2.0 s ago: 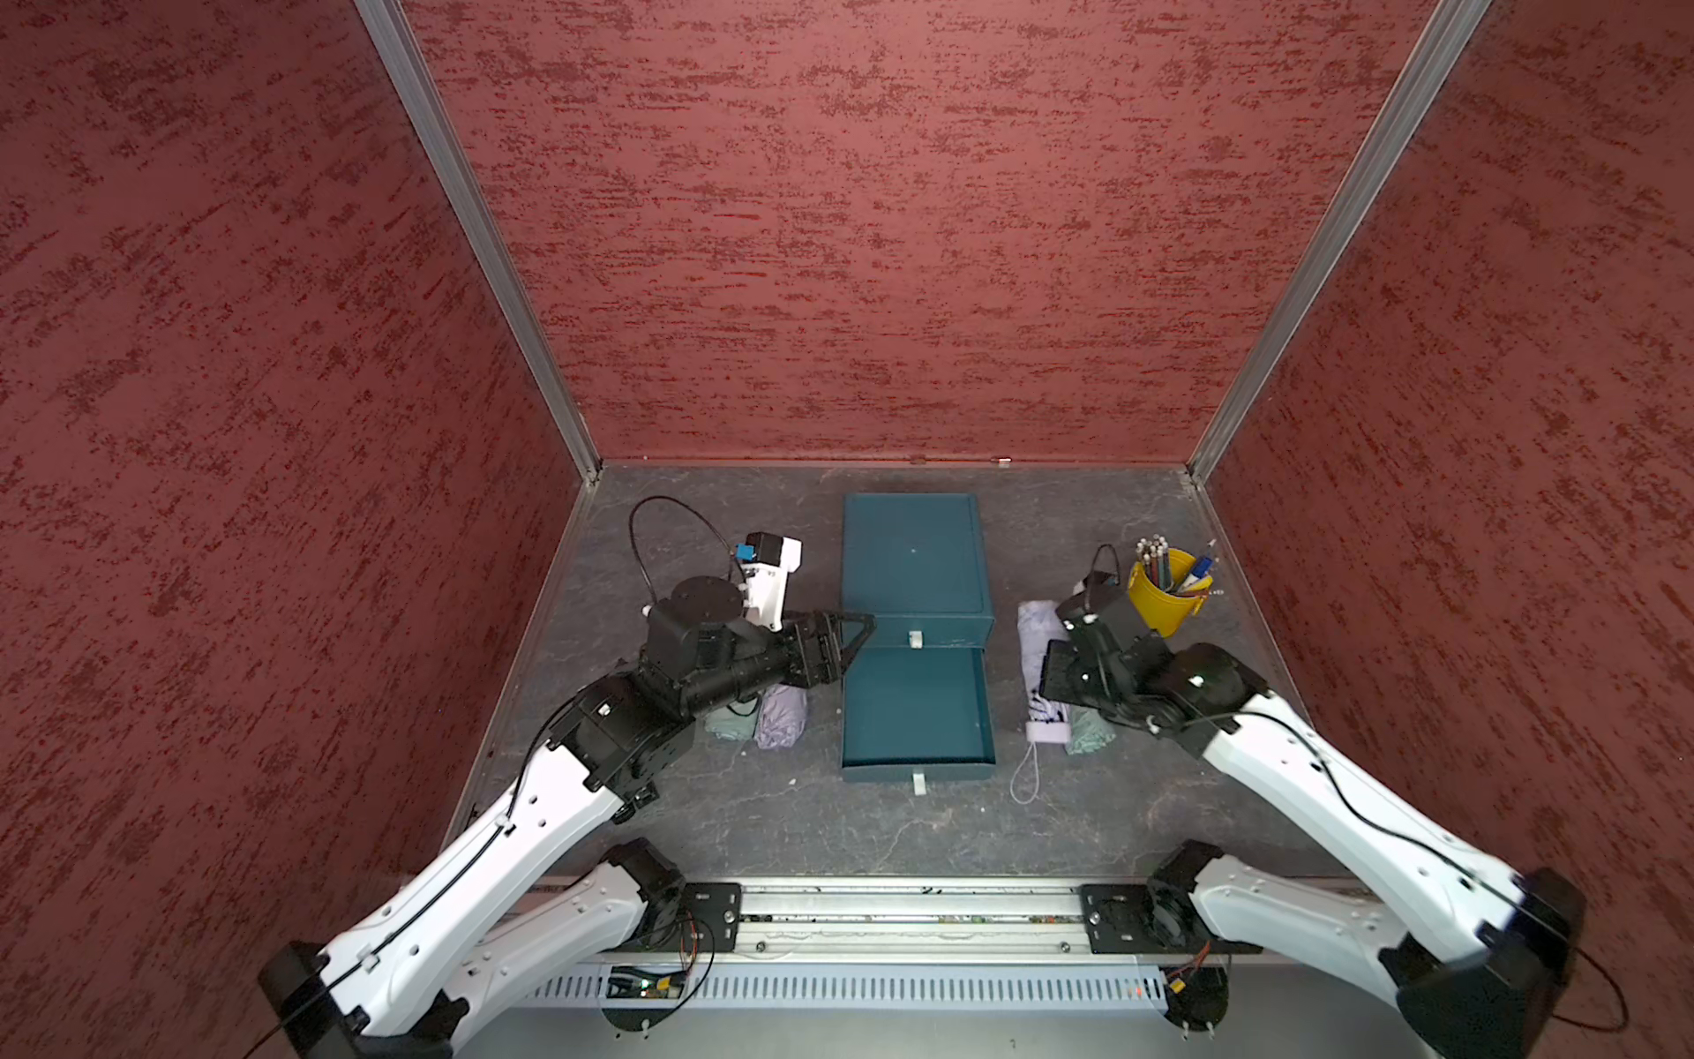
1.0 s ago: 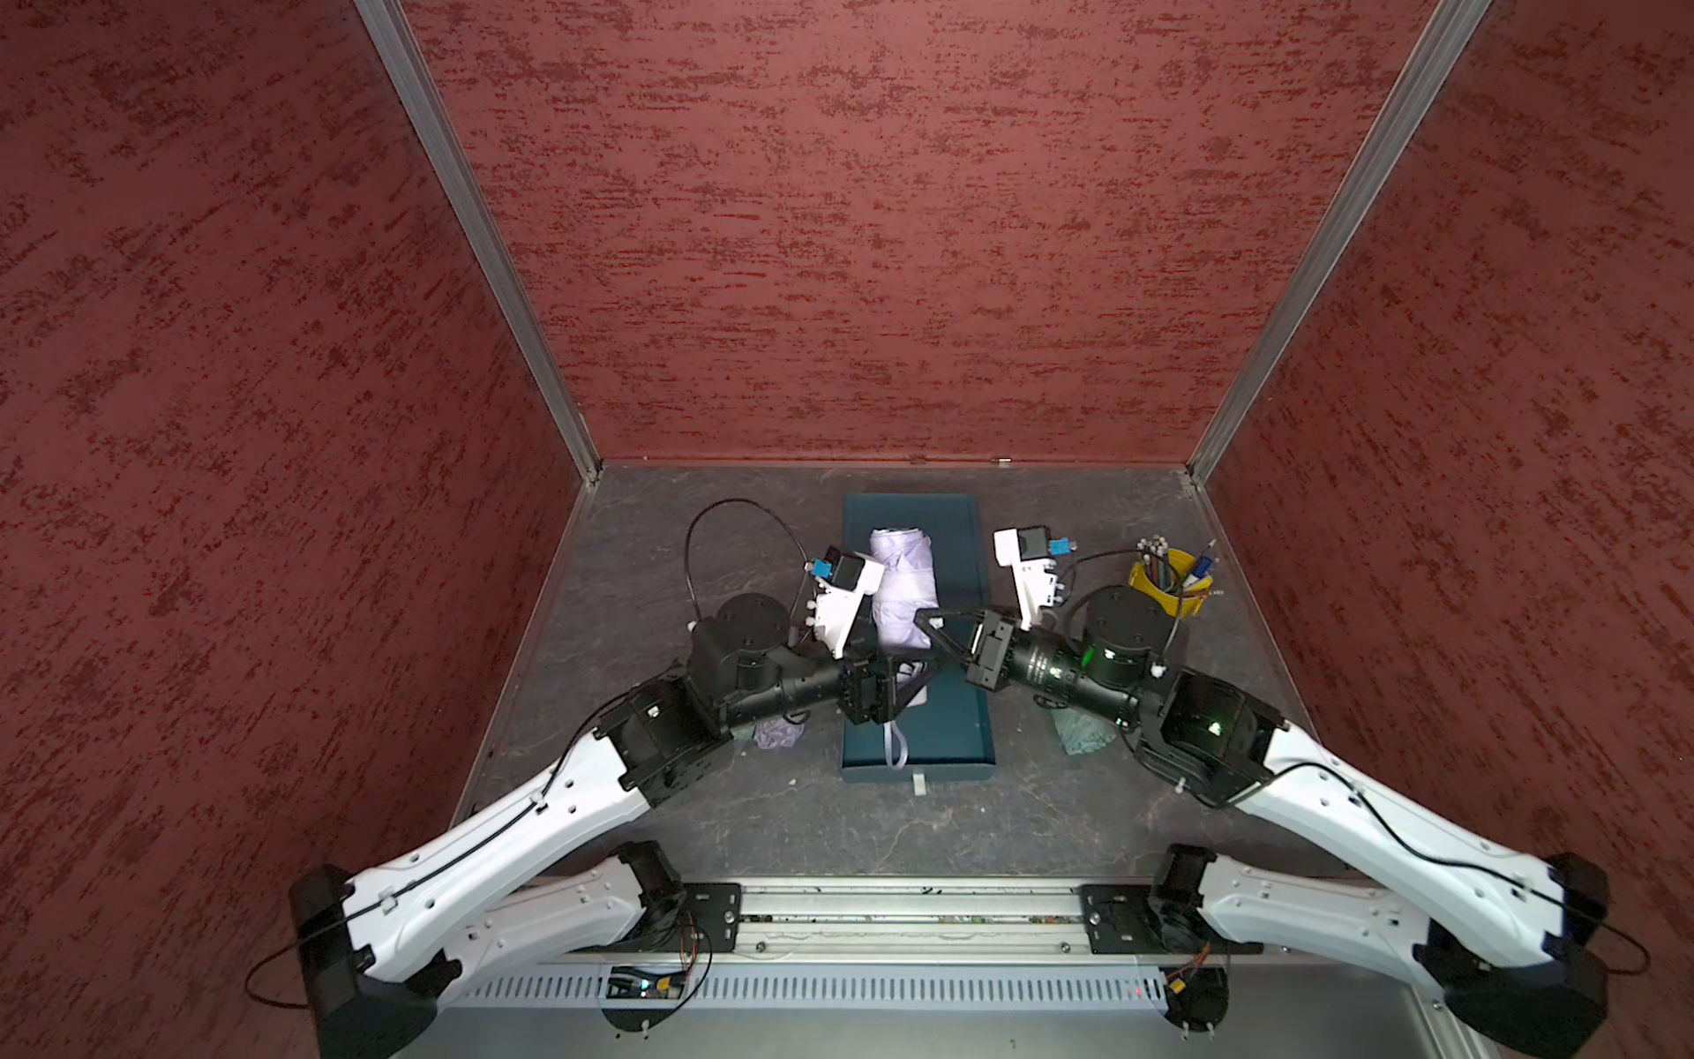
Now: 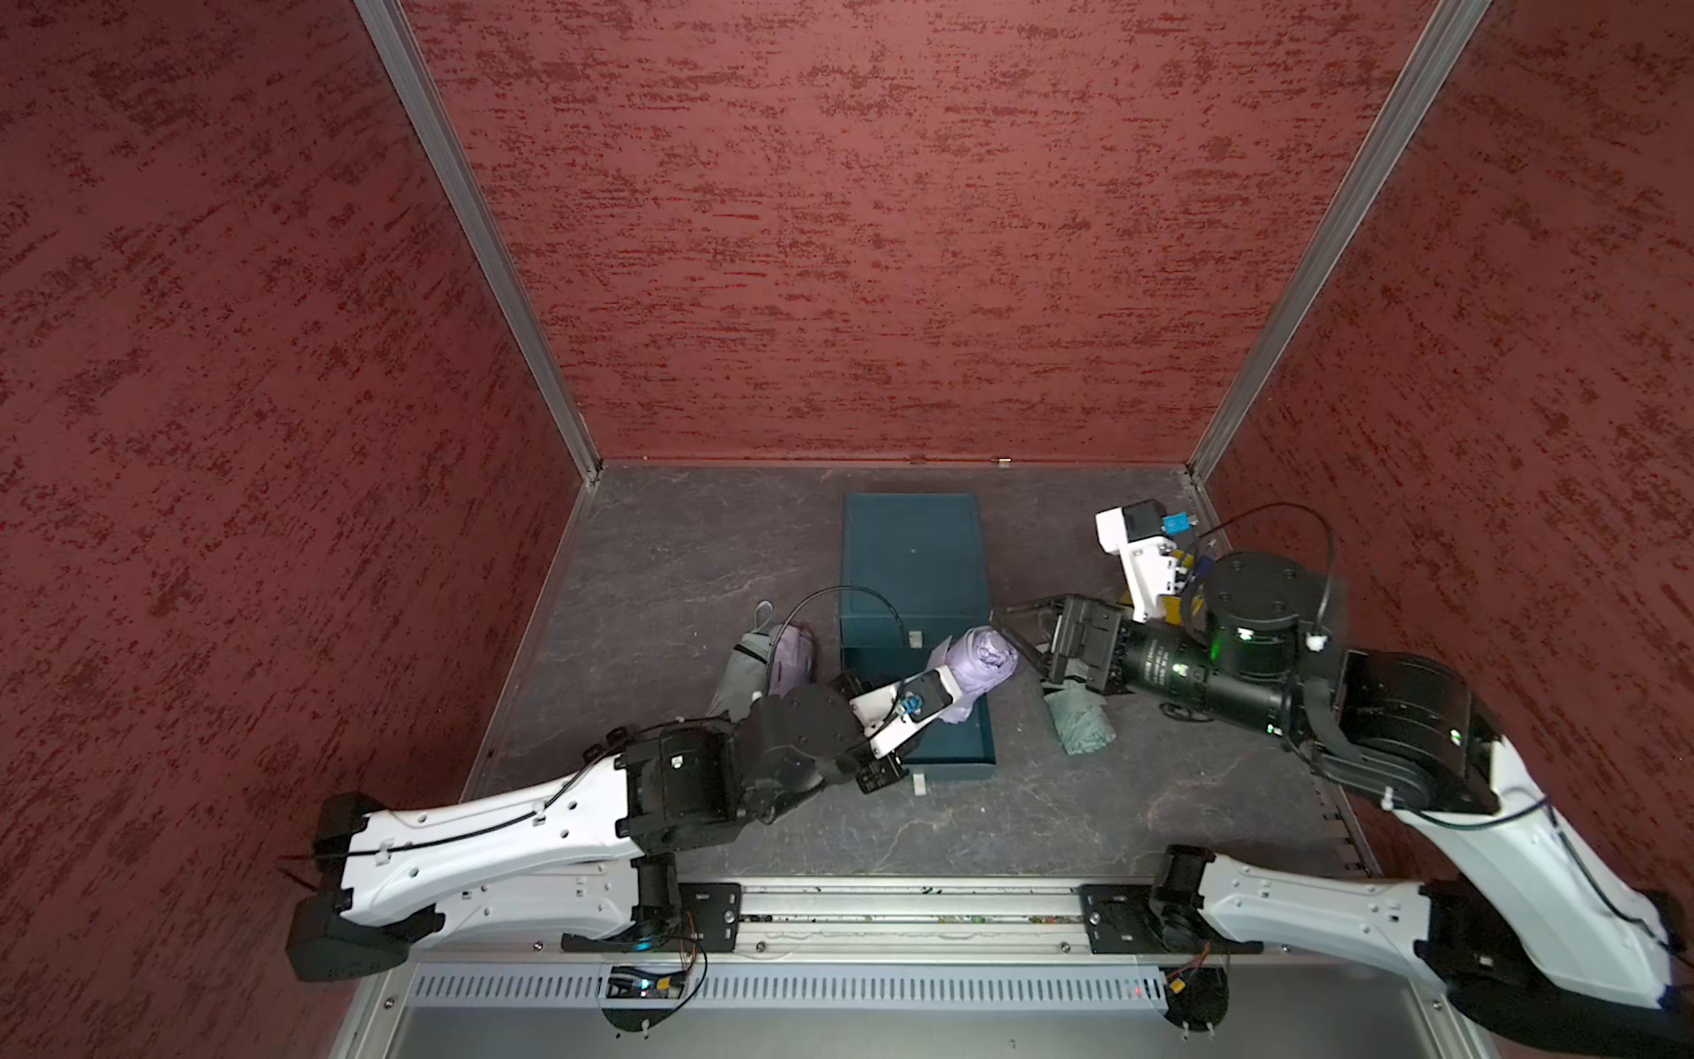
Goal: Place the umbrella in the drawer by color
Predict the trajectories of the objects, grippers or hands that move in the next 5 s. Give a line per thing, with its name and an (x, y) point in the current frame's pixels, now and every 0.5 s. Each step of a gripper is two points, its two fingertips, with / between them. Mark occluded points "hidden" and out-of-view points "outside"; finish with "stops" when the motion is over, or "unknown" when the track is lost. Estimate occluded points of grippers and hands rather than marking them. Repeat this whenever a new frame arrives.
lavender umbrella with wrist loop: (953, 678) (961, 704) (959, 700) (944, 681) (934, 695) (918, 710) (900, 704) stops
robot's left gripper: (929, 683)/(939, 703) (941, 678)/(948, 696) (939, 671)/(945, 688) (889, 610)/(932, 681) (769, 592)/(839, 634) (811, 582)/(871, 583) (821, 608)/(868, 608) (827, 611)/(869, 610) (828, 610)/(870, 610) (724, 629)/(762, 612) (762, 692)/(807, 679)
robot's right gripper: (988, 616)/(1039, 619) (980, 671)/(1026, 678) (991, 697)/(1014, 702) (994, 690)/(1001, 692) (978, 714)/(987, 715) (937, 716)/(946, 716) (913, 716)/(924, 714) (878, 710)/(928, 707) (911, 721)/(950, 717) (908, 723)/(931, 717) (905, 728)/(930, 722)

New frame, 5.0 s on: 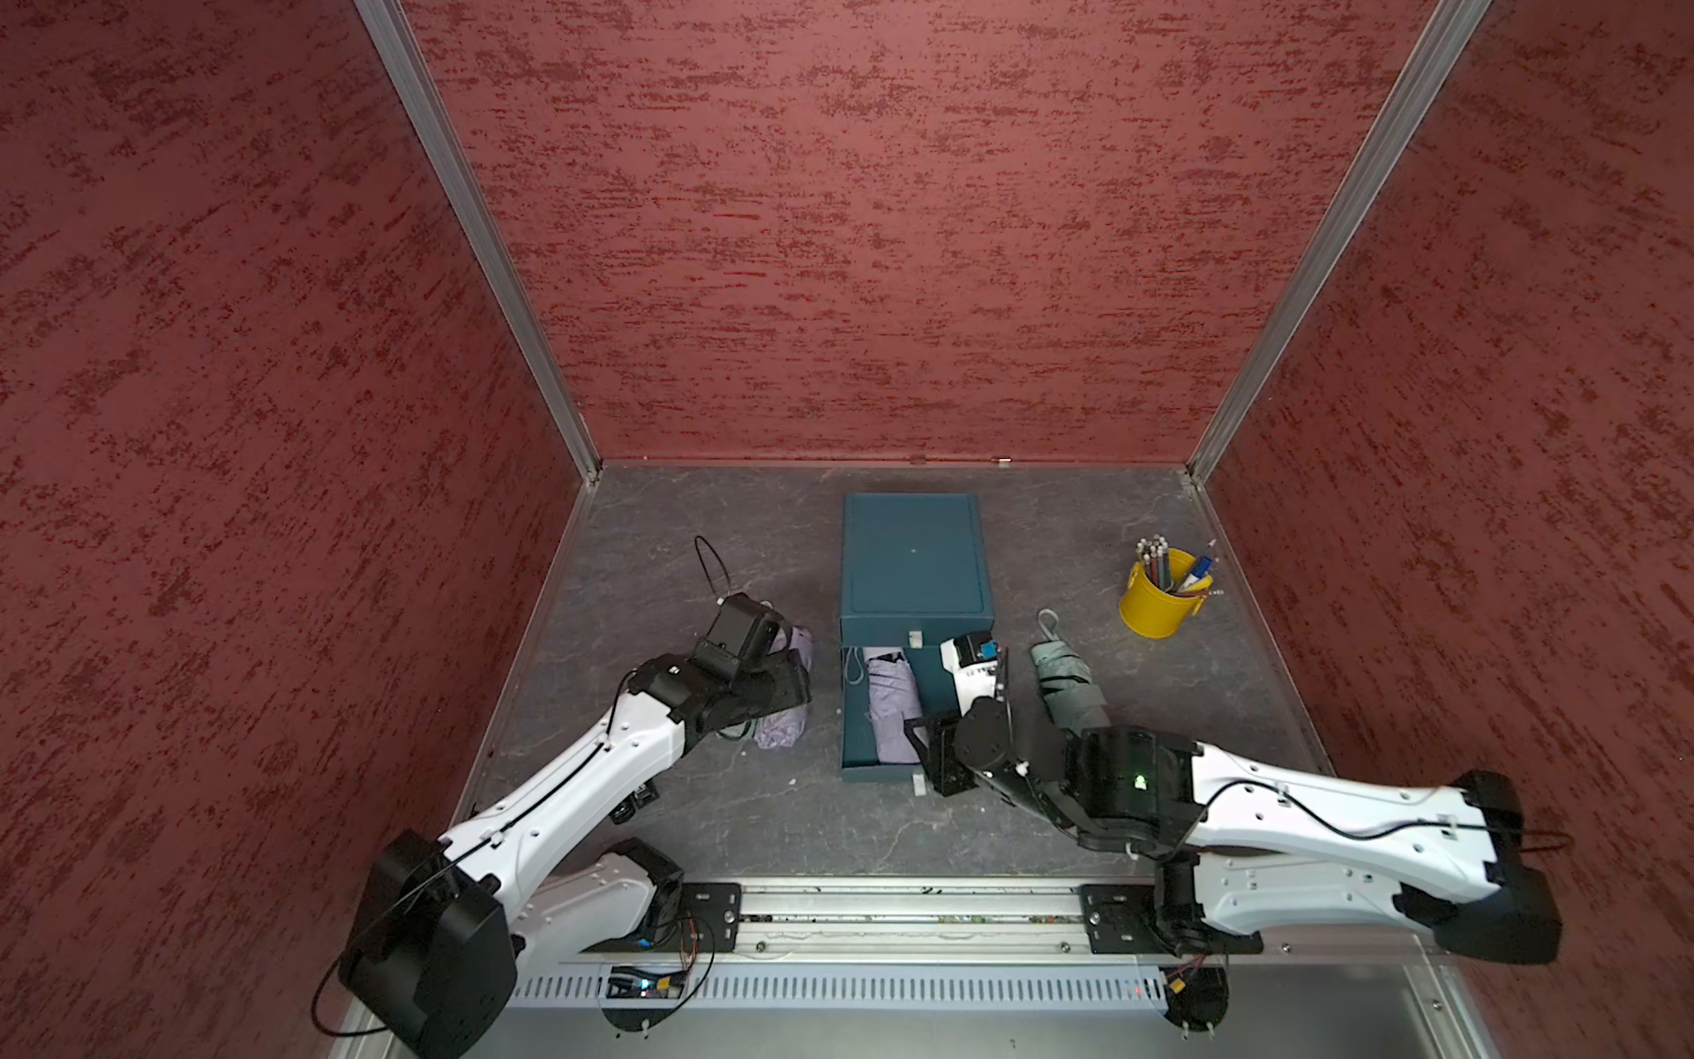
lavender folded umbrella: (786, 686) (786, 686) (786, 686) (763, 639) (766, 601) (802, 584) (820, 587) (830, 600) (921, 674) (951, 736) (947, 731)
robot's left gripper: (762, 692)/(807, 679) (774, 688)/(810, 677) (778, 689)/(795, 686) (772, 679)/(774, 678) (745, 615)/(746, 614) (789, 609)/(789, 608) (798, 609)/(799, 608) (797, 621)/(805, 613) (776, 580)/(814, 566) (821, 590)/(865, 577) (829, 599)/(868, 591)
robot's right gripper: (905, 728)/(930, 722) (911, 734)/(935, 728) (905, 736)/(930, 729) (894, 741)/(925, 731) (807, 725)/(856, 699) (807, 667)/(842, 664) (816, 646)/(833, 647) (832, 652)/(838, 652) (929, 730)/(937, 728) (970, 791)/(980, 791) (962, 764)/(973, 766)

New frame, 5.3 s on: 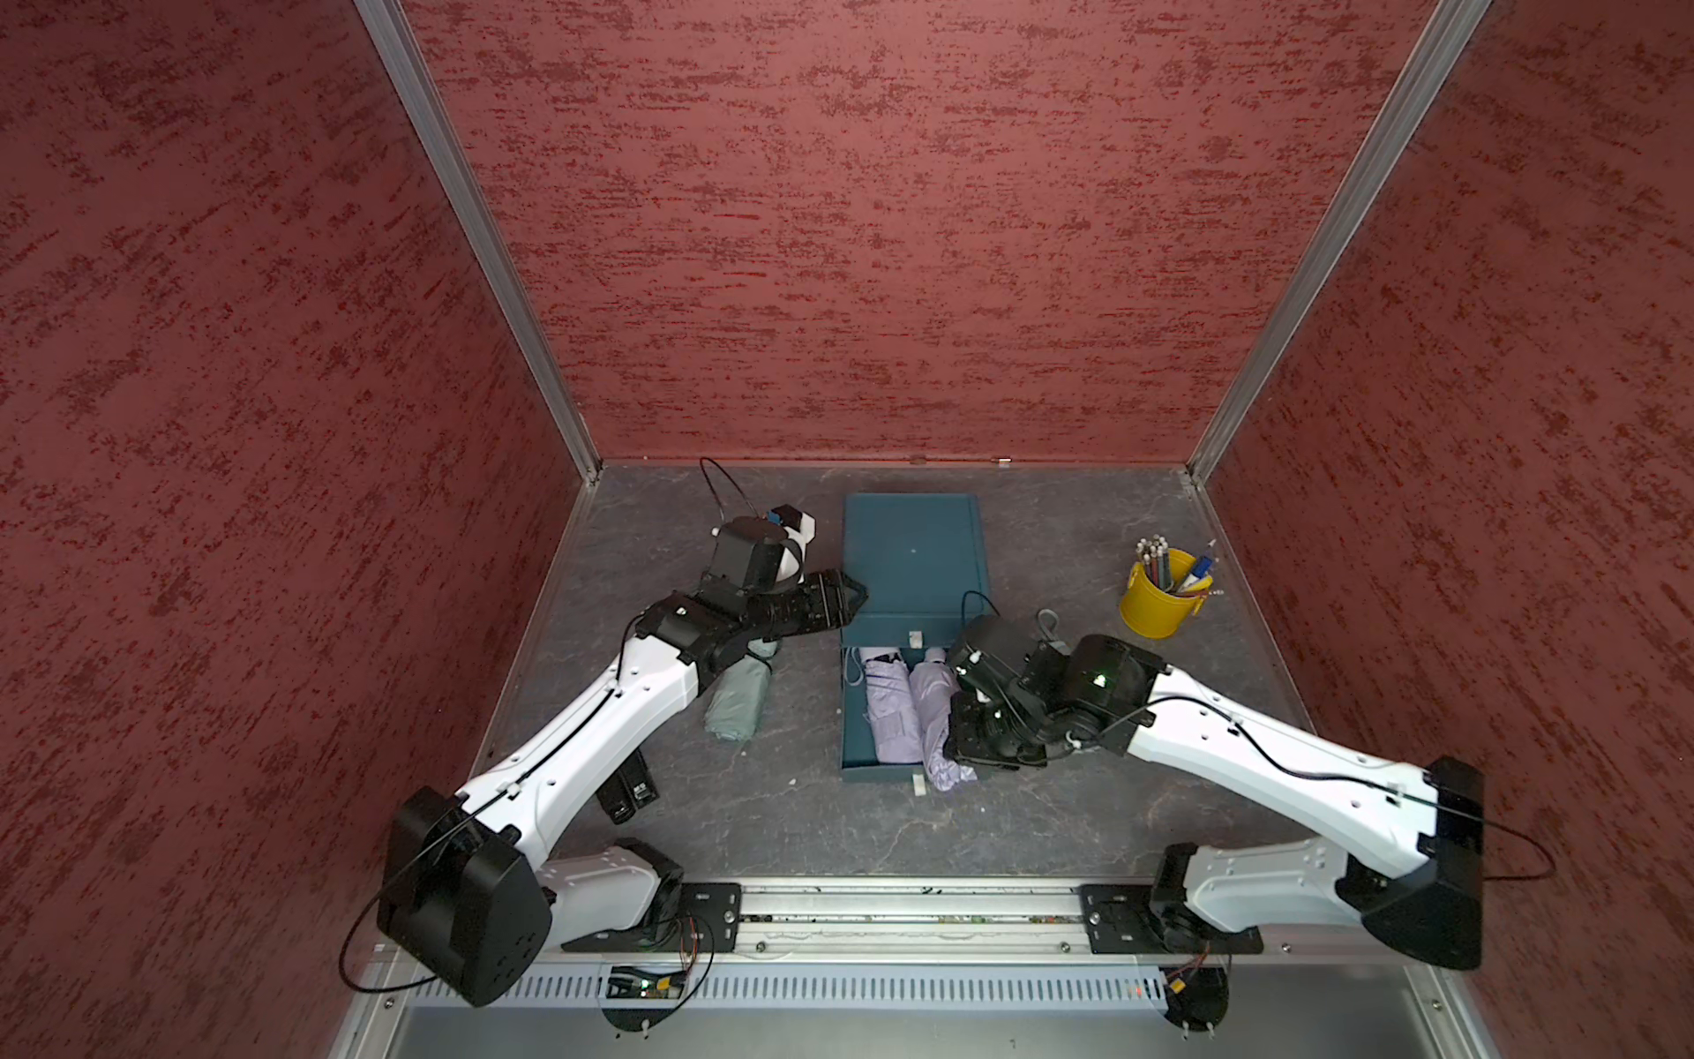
lavender umbrella with wrist loop: (895, 704) (895, 704) (895, 704) (895, 704) (895, 704) (895, 704) (891, 700) (886, 696) (887, 679) (891, 648) hidden
lavender folded umbrella: (942, 720) (945, 709) (950, 704) (950, 704) (950, 704) (950, 704) (948, 701) (946, 698) (945, 682) (947, 650) hidden
teal middle drawer: (918, 712) (918, 712) (918, 712) (918, 712) (918, 712) (918, 712) (915, 709) (910, 706) (909, 688) (912, 654) (915, 614)
robot's right gripper: (949, 749)/(960, 750) (925, 712)/(969, 716) (963, 720)/(963, 720) (950, 747)/(955, 746) (896, 828)/(940, 802) (897, 830)/(940, 806) (896, 803)/(931, 788) (886, 786)/(915, 773) (878, 768)/(907, 756) (896, 718)/(922, 714) (907, 666)/(917, 665)

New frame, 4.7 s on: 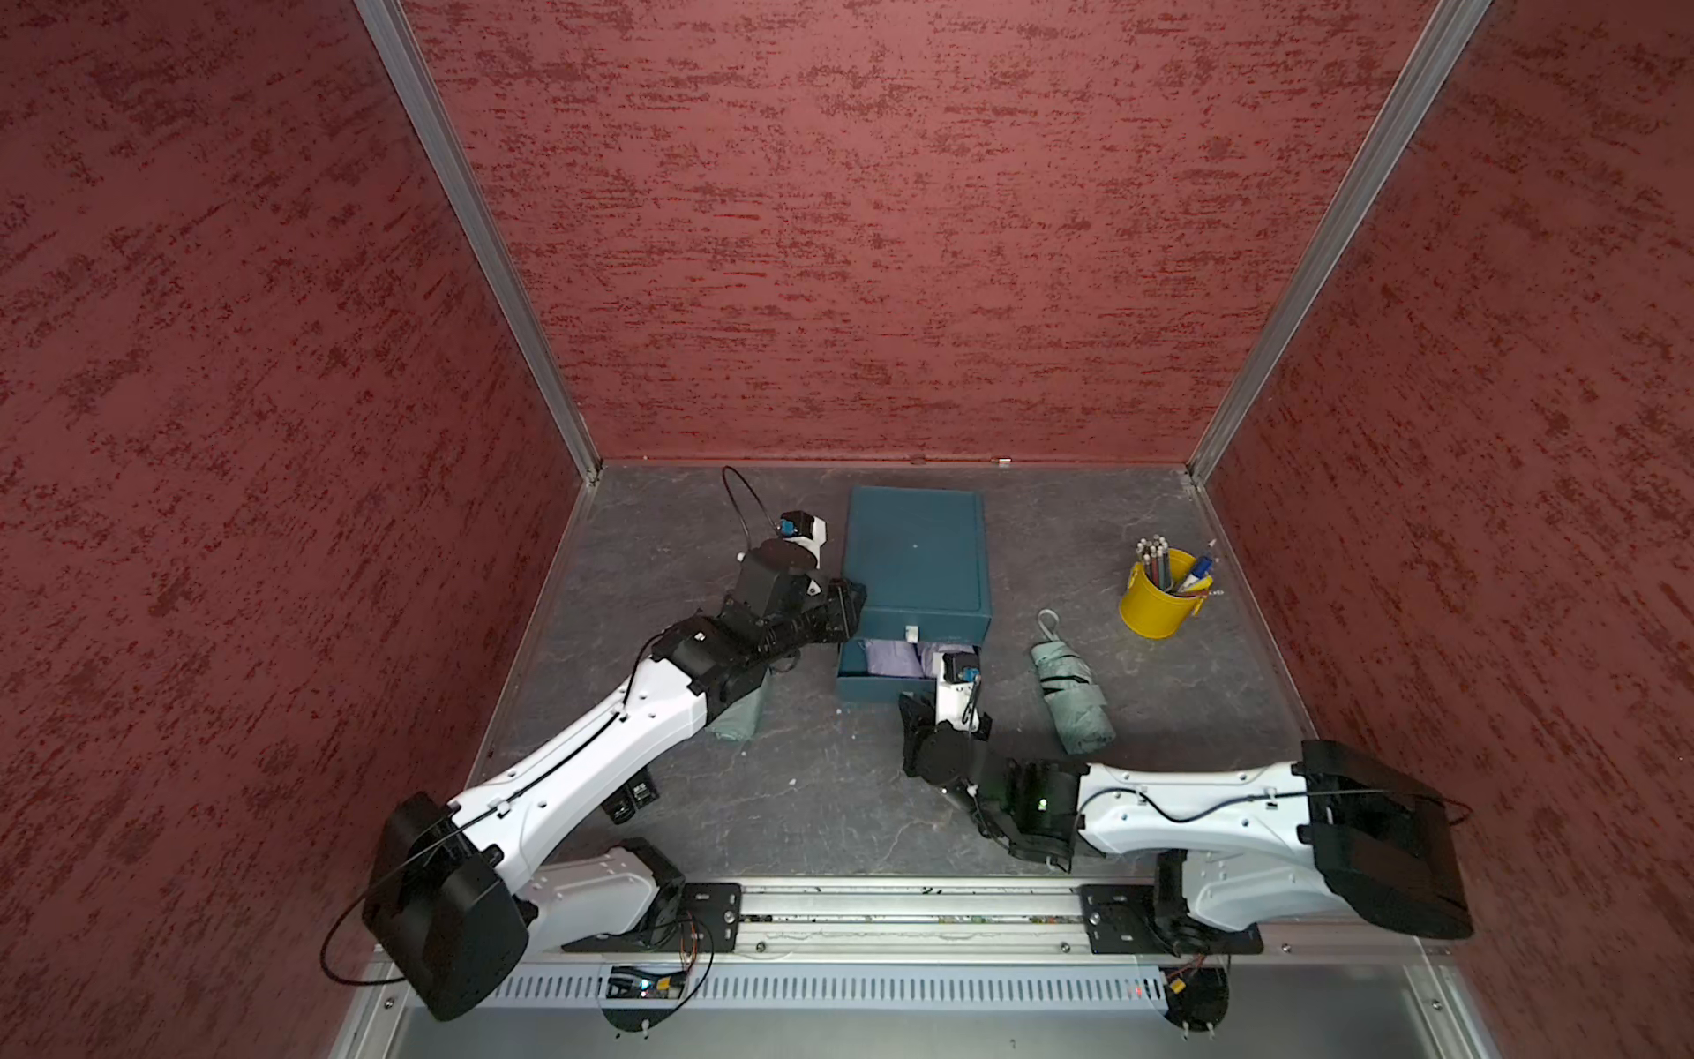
teal middle drawer: (913, 638) (915, 606) stops
robot's left gripper: (839, 598)/(865, 597) (837, 604)/(862, 603) (817, 669)/(848, 668) (787, 641)/(826, 635) (782, 647)/(820, 641) (786, 650)/(823, 644) (757, 657)/(799, 647) (752, 661)/(794, 652) (792, 631)/(841, 625) (815, 593)/(860, 587) (818, 593)/(856, 585)
robot's right gripper: (902, 697)/(922, 695) (904, 659)/(914, 658) (904, 661)/(941, 665) (951, 685)/(984, 689) (936, 721)/(973, 725) (946, 730)/(998, 737) (967, 730)/(1014, 733) (950, 752)/(988, 751) (906, 747)/(937, 745) (883, 733)/(905, 736) (896, 707)/(913, 713)

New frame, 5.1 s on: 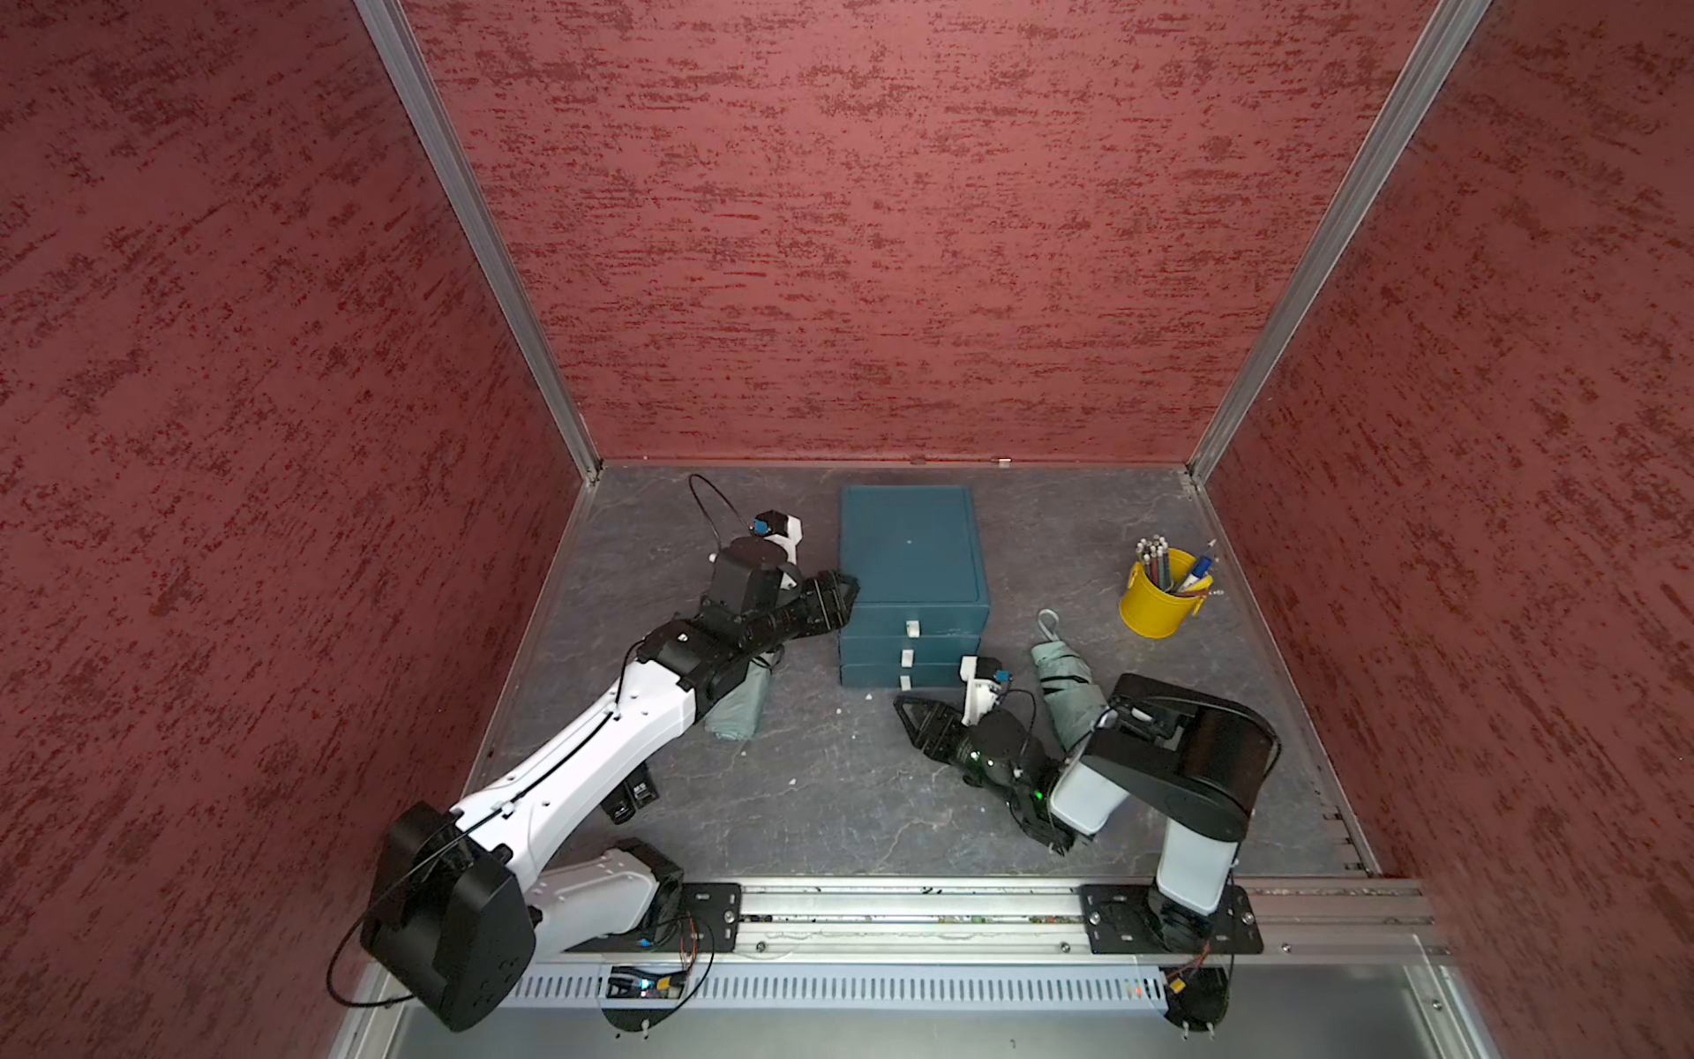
teal bottom drawer: (908, 630) (908, 630) (908, 630) (908, 633) (908, 643) (910, 683) (908, 713) stops
robot's left gripper: (818, 593)/(855, 585) (819, 592)/(855, 586) (826, 589)/(858, 586) (827, 588)/(858, 586) (825, 587)/(856, 585) (824, 586)/(855, 581) (820, 589)/(852, 584) (810, 593)/(847, 585) (809, 594)/(847, 585) (809, 598)/(847, 589) (778, 595)/(820, 587)
robot's right gripper: (899, 698)/(915, 705) (904, 692)/(916, 698) (903, 681)/(912, 686) (912, 674)/(916, 676) (918, 687)/(919, 687) (918, 739)/(918, 739) (909, 775)/(910, 775) (894, 782)/(895, 782) (921, 790)/(922, 790) (927, 777)/(969, 768) (1031, 668)/(1097, 673)

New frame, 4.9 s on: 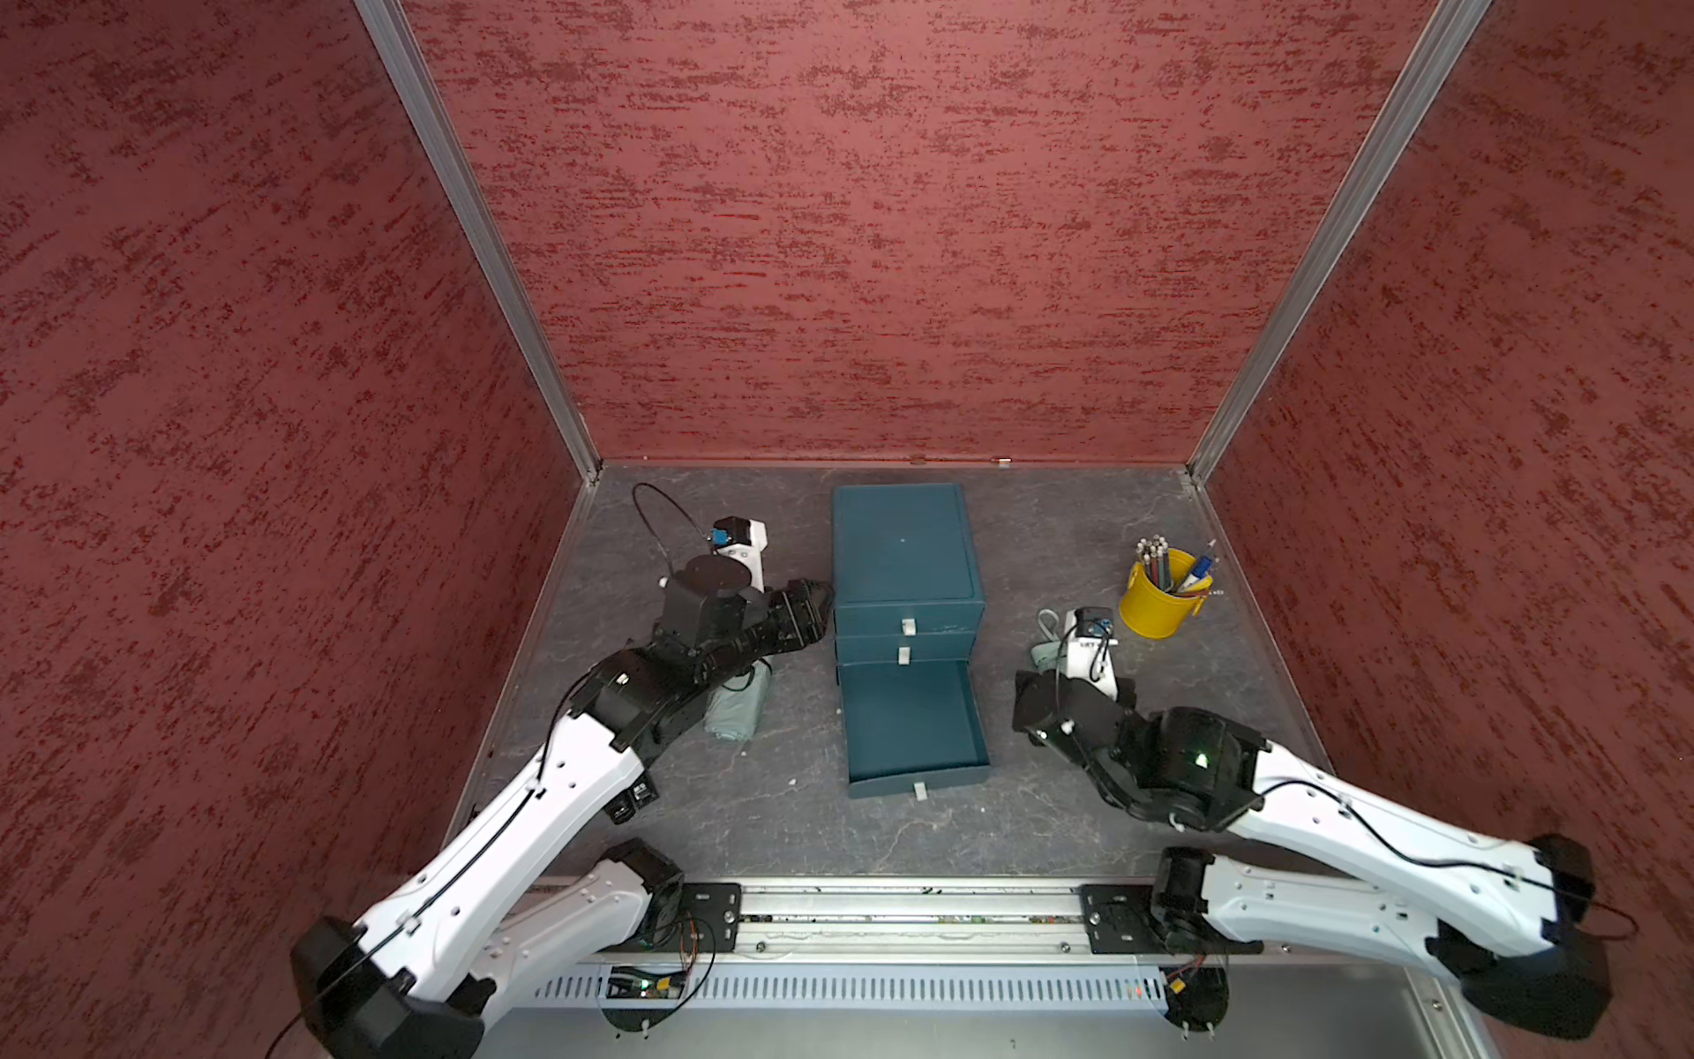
robot's left gripper: (790, 597)/(832, 588) (769, 640)/(805, 634) (790, 656)/(824, 650) (798, 656)/(832, 649) (796, 655)/(831, 648) (797, 659)/(834, 652) (795, 660)/(831, 653) (819, 657)/(861, 657) (811, 656)/(855, 658) stops
robot's right gripper: (1018, 677)/(1082, 679) (1036, 701)/(1097, 715) (1042, 705)/(1093, 722) (1010, 712)/(1049, 725) (1023, 718)/(1076, 735) (1028, 718)/(1046, 724) (1036, 709)/(1037, 709) (1045, 662)/(1045, 662) (1033, 690)/(1082, 715) (1040, 677)/(1067, 700) (1045, 685)/(1046, 685)

